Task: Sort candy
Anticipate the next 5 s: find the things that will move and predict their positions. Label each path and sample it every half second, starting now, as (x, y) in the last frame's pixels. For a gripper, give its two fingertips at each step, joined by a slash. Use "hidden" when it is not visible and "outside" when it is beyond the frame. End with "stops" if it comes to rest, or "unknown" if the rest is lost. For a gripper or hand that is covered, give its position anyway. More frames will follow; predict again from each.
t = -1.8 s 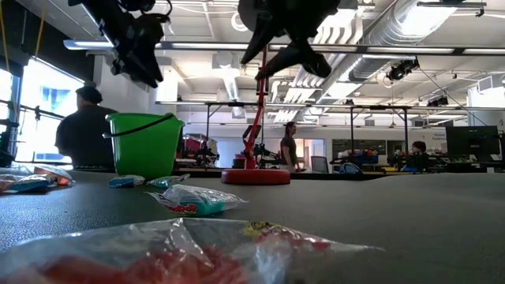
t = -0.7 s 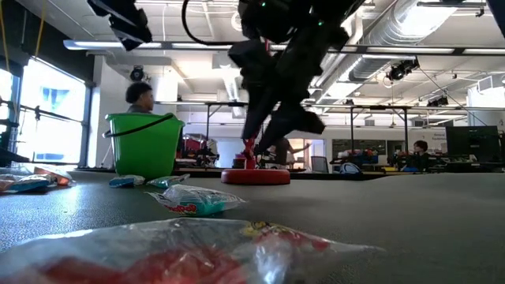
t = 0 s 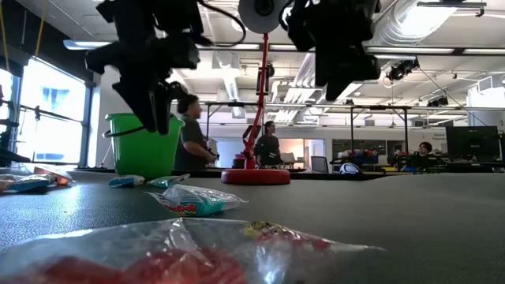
teal candy in clear wrapper: (167, 181) (167, 181) (169, 181) (169, 177) (179, 132) (167, 56) (158, 60) hidden hidden hidden hidden
left gripper: (152, 132)/(164, 134) (160, 165)/(175, 168) (163, 192)/(170, 187) (168, 183)/(174, 180) (183, 134)/(187, 131) (171, 56)/(175, 54) (162, 63)/(165, 61) (159, 84)/(162, 83) (147, 84)/(162, 76) (136, 80)/(151, 68) (151, 63)/(152, 31)
right gripper: (320, 87)/(331, 100) (333, 54)/(342, 73) (332, 58)/(341, 73) (331, 60)/(339, 74) (329, 61)/(337, 75) (320, 67)/(331, 79) (307, 74)/(320, 84) (302, 77)/(314, 87) (302, 77)/(315, 87) (310, 63)/(322, 77) (344, 28)/(353, 50)

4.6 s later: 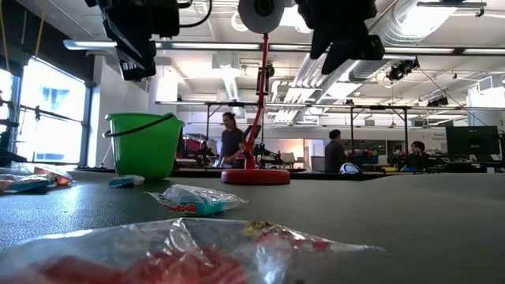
left gripper: (136, 80)/(147, 68) (155, 58)/(153, 22) outside outside outside (155, 39)/(138, 66) (177, 53)/(160, 92) (189, 122)/(193, 138) (167, 167)/(176, 169) (188, 155)/(199, 156) (197, 153)/(210, 144)
right gripper: (313, 59)/(324, 74) (352, 20)/(361, 44) outside outside (320, 39)/(342, 59) outside outside outside outside outside outside

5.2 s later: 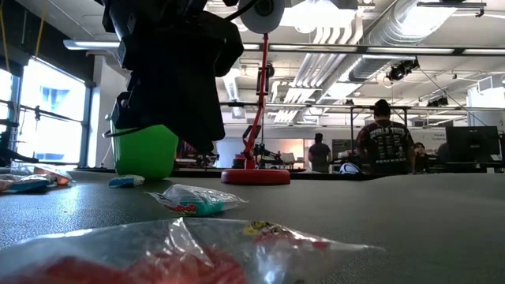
teal Ring Pop in clear wrapper: (196, 200) (196, 200) (196, 200) (226, 202) (236, 203) (239, 194) (223, 142) (154, 69) (128, 58) (128, 69) hidden
red candy in clear wrapper: (178, 256) (178, 256) (178, 256) (186, 257) (218, 258) stops
left gripper: (201, 152)/(215, 140) (187, 163)/(203, 154) (174, 184)/(211, 162) (190, 215)/(229, 188) (208, 211)/(246, 188) (217, 191)/(242, 191) (210, 139)/(224, 142) (150, 70)/(158, 70) (125, 59)/(130, 58) (132, 78)/(137, 77) (137, 73)/(150, 70)

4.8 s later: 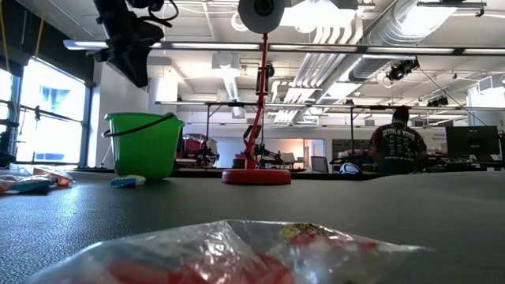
red candy in clear wrapper: (218, 258) (218, 258) (218, 258) (218, 258) (218, 258) (218, 258) (218, 258) (230, 271) (162, 256) (181, 252) (206, 247)
left gripper: (139, 88)/(145, 85) (133, 52)/(157, 47) (132, 46)/(171, 37) (132, 79)/(178, 60) (125, 106)/(168, 73) (118, 133)/(158, 85) (122, 181)/(188, 178) (126, 226)/(221, 282) (158, 264)/(174, 273) (172, 268)/(165, 280) (201, 269)/(206, 281)

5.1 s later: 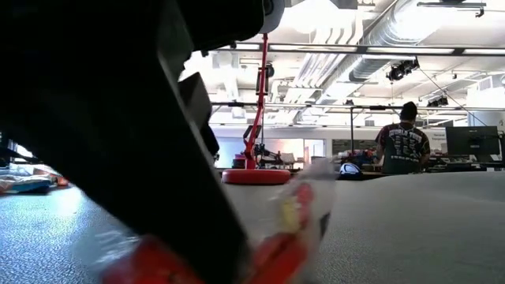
red candy in clear wrapper: (211, 246) (219, 192) (144, 65) (103, 12) (115, 41) (140, 65) hidden hidden hidden hidden hidden
left gripper: (209, 268)/(221, 281) (213, 196)/(224, 203) (142, 60)/(148, 63) (98, 8)/(103, 9) (113, 39)/(118, 39) (140, 66)/(144, 66) (149, 94)/(154, 94) (153, 105)/(158, 105) (134, 103)/(138, 102) (79, 116)/(84, 116) (48, 151)/(54, 151)

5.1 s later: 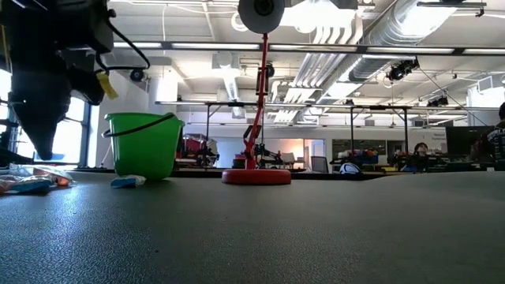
orange candy in clear wrapper: (47, 176) (47, 179) (47, 179) (47, 179) (47, 179) (49, 179) (54, 177) (66, 133) (116, 97) (143, 108) hidden
left gripper: (43, 159)/(49, 159) (34, 175)/(43, 177) (34, 175)/(43, 177) (44, 170)/(51, 169) (43, 174)/(50, 175) (41, 179)/(50, 181) (50, 180)/(57, 181) (65, 136)/(69, 136) (116, 101)/(120, 100) (144, 110)/(148, 110) (140, 114)/(147, 115)

